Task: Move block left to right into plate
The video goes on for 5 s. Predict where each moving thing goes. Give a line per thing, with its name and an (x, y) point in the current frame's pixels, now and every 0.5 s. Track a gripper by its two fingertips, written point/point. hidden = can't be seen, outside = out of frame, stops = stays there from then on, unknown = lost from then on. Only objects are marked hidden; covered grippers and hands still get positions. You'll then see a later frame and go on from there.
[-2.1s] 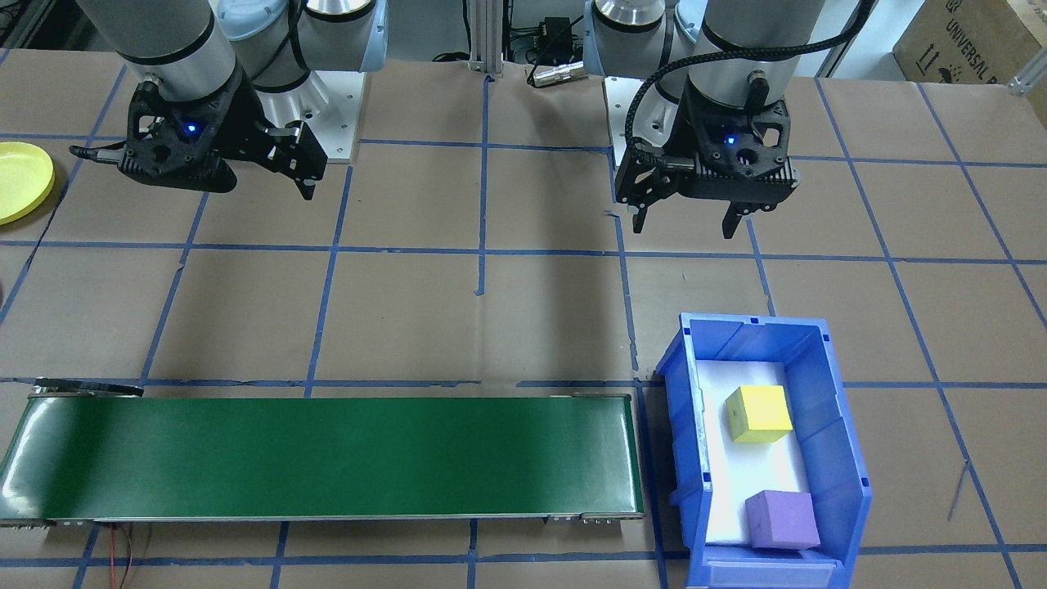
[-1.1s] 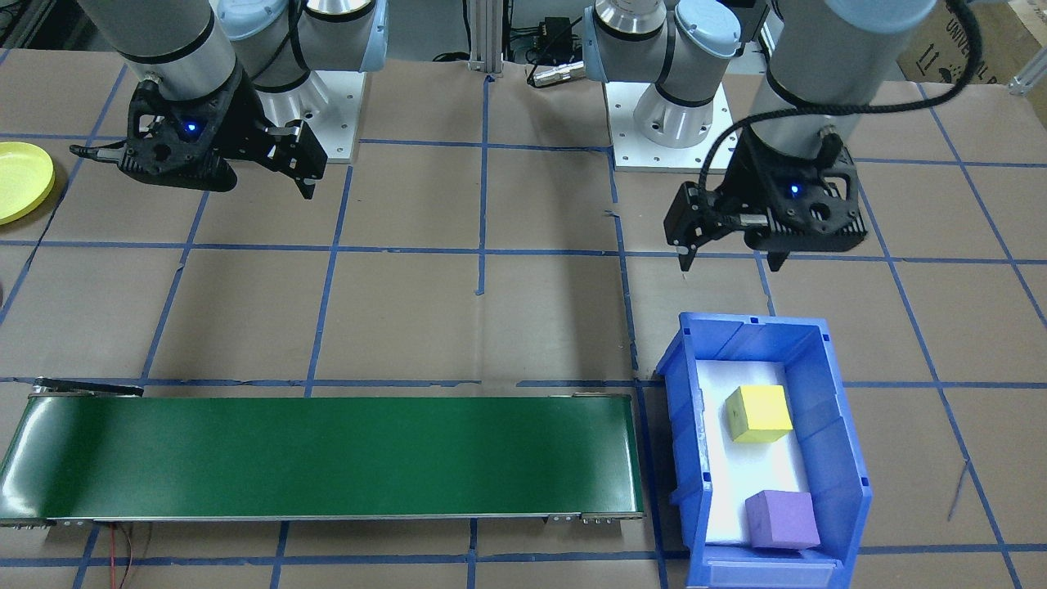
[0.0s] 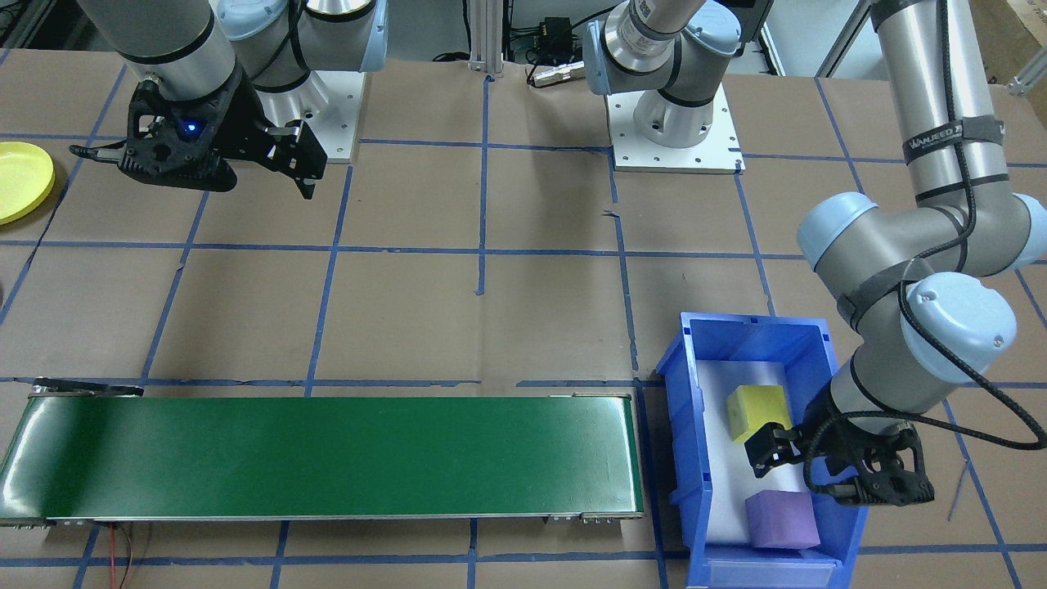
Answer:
purple block: (782, 519) (783, 513) (783, 508) (782, 504) (778, 501) (775, 498) (780, 488) (788, 473) (708, 452) (626, 432) (599, 440)
right gripper: (757, 471)/(838, 484) (755, 491)/(833, 499) (754, 510)/(829, 514) (753, 516)/(824, 519) (754, 507)/(818, 512) (755, 499)/(813, 505) (764, 487)/(819, 493) (775, 475)/(829, 480) (688, 447)/(745, 454) (600, 420)/(661, 429) (609, 412)/(679, 422)

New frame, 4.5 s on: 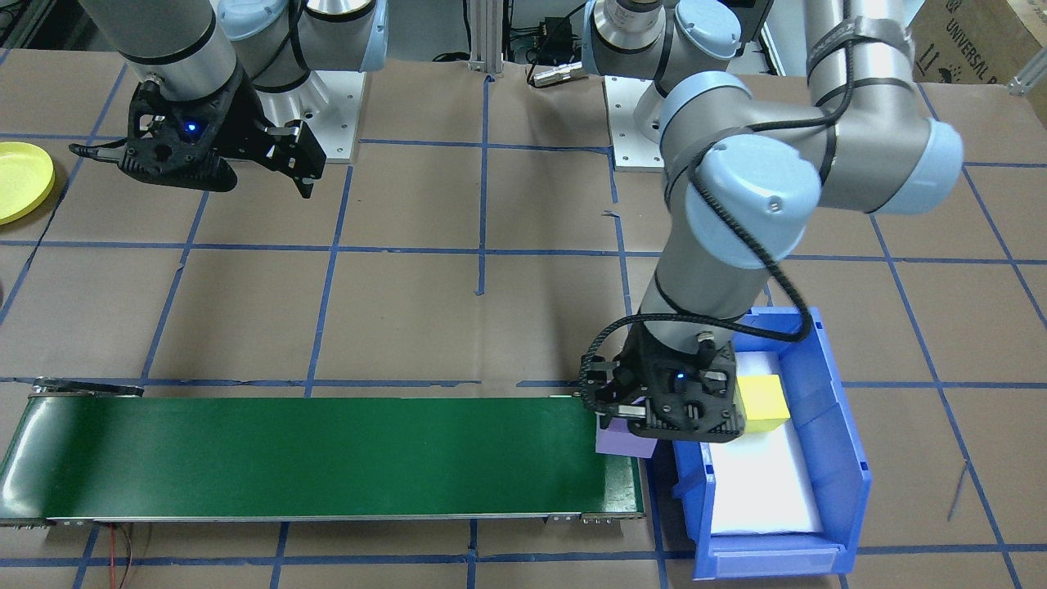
purple block: (627, 432) (600, 440) (573, 448) (546, 455) (520, 455) (494, 455) (469, 455) (444, 455) (417, 456) (391, 458) (364, 460)
yellow block: (756, 402) (756, 402) (756, 402) (756, 402) (756, 402) (756, 402) (756, 402) (756, 402) (712, 412) (667, 421) (622, 431)
left gripper: (306, 196)/(218, 191) (304, 195)/(216, 190) (301, 194)/(214, 189) (302, 204)/(216, 200) (318, 263)/(232, 264) (334, 321)/(248, 328) (350, 377)/(264, 388) (366, 420)/(281, 418) (369, 430)/(285, 427) (372, 439)/(290, 436) (374, 449)/(294, 444)
right gripper: (600, 420)/(661, 429) (609, 412)/(679, 422) (617, 404)/(697, 415) (630, 398)/(717, 409) (662, 401)/(743, 411) (695, 405)/(770, 413) (725, 407)/(793, 414) (730, 407)/(785, 412) (683, 415)/(741, 421) (636, 422)/(695, 429) (589, 430)/(649, 438)

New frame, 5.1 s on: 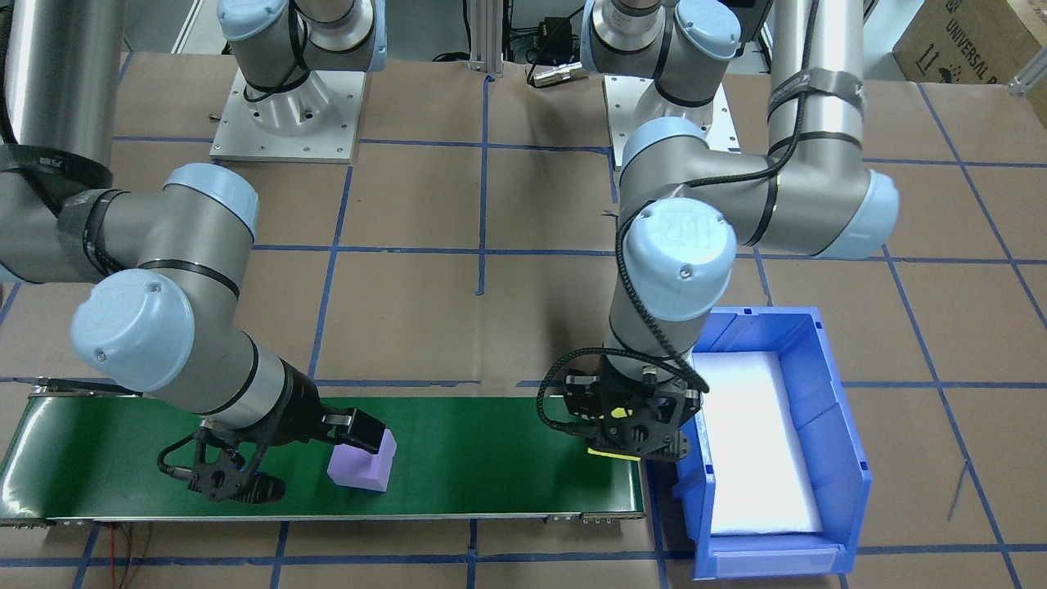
purple block: (362, 460) (329, 466) (296, 471) (170, 451) (69, 432) hidden hidden hidden hidden hidden hidden
yellow block: (617, 432) (604, 433) (590, 433) (570, 434) (546, 435) (523, 435) (498, 435) (472, 436) (445, 437) (419, 437) (393, 437)
left gripper: (375, 450)/(294, 445) (345, 456)/(273, 454) (316, 463)/(252, 463) (194, 440)/(127, 438) (95, 419)/(23, 416) outside outside outside outside outside (60, 332)/(12, 329)
right gripper: (584, 430)/(645, 438) (571, 431)/(633, 440) (558, 432)/(621, 441) (549, 401)/(625, 413) (557, 349)/(644, 361) (591, 275)/(681, 287) (618, 225)/(709, 236) (633, 215)/(724, 223) (649, 204)/(739, 211) stops

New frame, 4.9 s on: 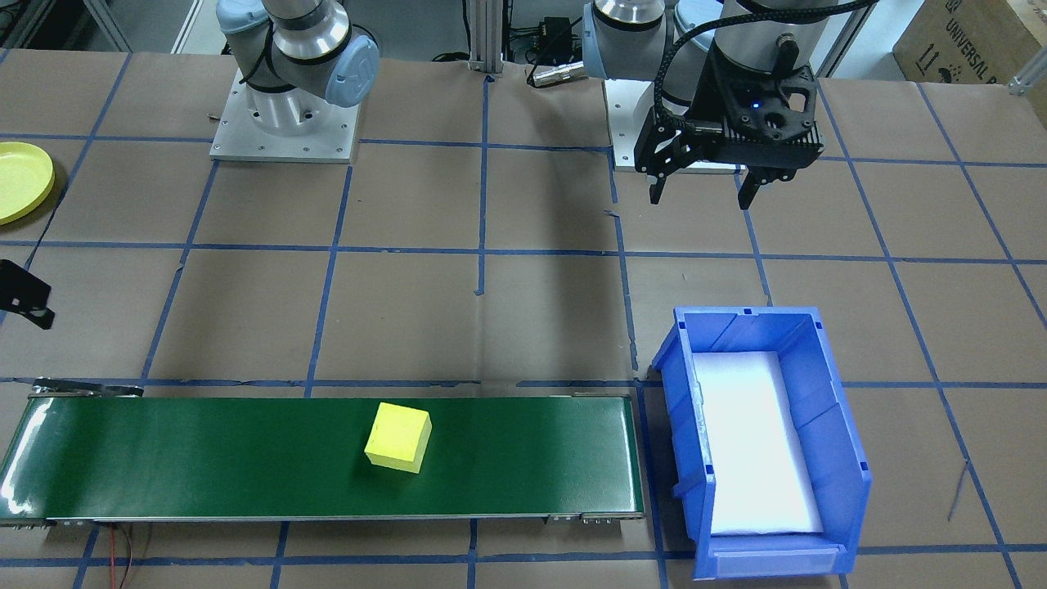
yellow block: (398, 437) (371, 437) (344, 438) (317, 439) (288, 441) (258, 443) (219, 439) (86, 381) hidden hidden hidden
left gripper: (46, 327)/(0, 324) (127, 356)/(68, 352) (208, 385)/(135, 381) (272, 411)/(190, 406) (268, 424)/(190, 418) (263, 436)/(190, 430) (245, 440)/(176, 434) (117, 379)/(42, 376) outside outside outside

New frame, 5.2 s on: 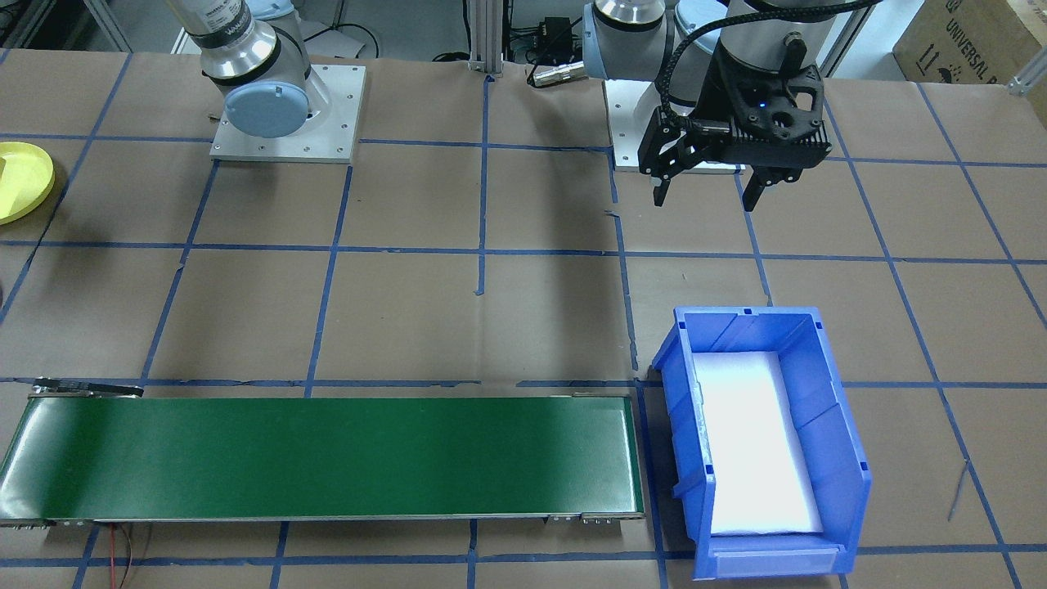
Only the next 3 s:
left gripper: outside (3, 160)/(0, 164) outside outside outside outside (262, 200)/(165, 196)

